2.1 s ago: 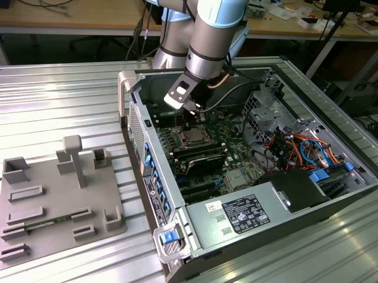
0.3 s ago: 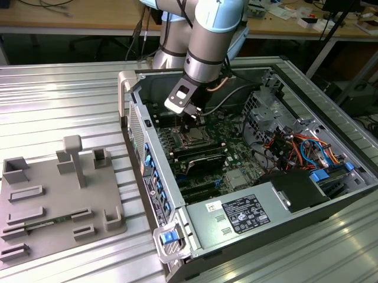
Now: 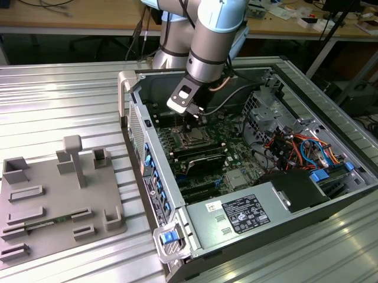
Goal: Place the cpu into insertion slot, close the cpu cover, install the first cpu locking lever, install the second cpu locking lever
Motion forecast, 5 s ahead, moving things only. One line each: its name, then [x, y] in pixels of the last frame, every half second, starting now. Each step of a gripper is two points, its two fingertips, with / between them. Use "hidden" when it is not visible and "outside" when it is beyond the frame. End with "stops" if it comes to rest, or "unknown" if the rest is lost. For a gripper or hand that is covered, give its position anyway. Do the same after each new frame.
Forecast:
gripper: [188, 129]/[188, 129] [193, 128]/[193, 128] [195, 128]/[195, 128] [195, 128]/[195, 128] [195, 128]/[195, 128] [195, 128]/[195, 128] [196, 127]/[196, 126] [196, 127]/[196, 126] [196, 126]/[196, 126] [196, 125]/[196, 125] [197, 123]/[197, 123]

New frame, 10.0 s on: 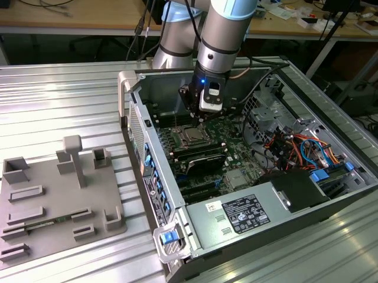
gripper: [198, 123]/[197, 122] [198, 123]/[197, 122] [199, 120]/[198, 120] [199, 119]/[199, 119] [199, 119]/[199, 118] [199, 119]/[199, 118] [198, 119]/[198, 119] [196, 119]/[196, 119] [195, 119]/[195, 119] [196, 117]/[196, 117] [197, 114]/[196, 114]

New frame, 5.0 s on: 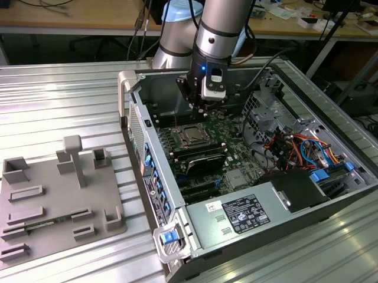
gripper: [197, 114]/[196, 114] [196, 115]/[195, 115] [191, 116]/[191, 116] [189, 117]/[188, 116] [183, 118]/[183, 118] [181, 119]/[180, 119] [177, 119]/[177, 119] [176, 118]/[176, 118] [175, 117]/[174, 117] [174, 117]/[174, 117] [178, 113]/[177, 113]

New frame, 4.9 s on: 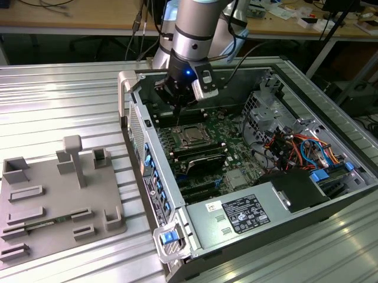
metal cpu locking lever: [178, 118] [184, 119] stops
gripper: [178, 113]/[177, 113] [179, 114]/[179, 114] [179, 114]/[179, 114] [179, 115]/[179, 115] [181, 115]/[181, 115] [185, 115]/[185, 115] [185, 115]/[185, 115] stops

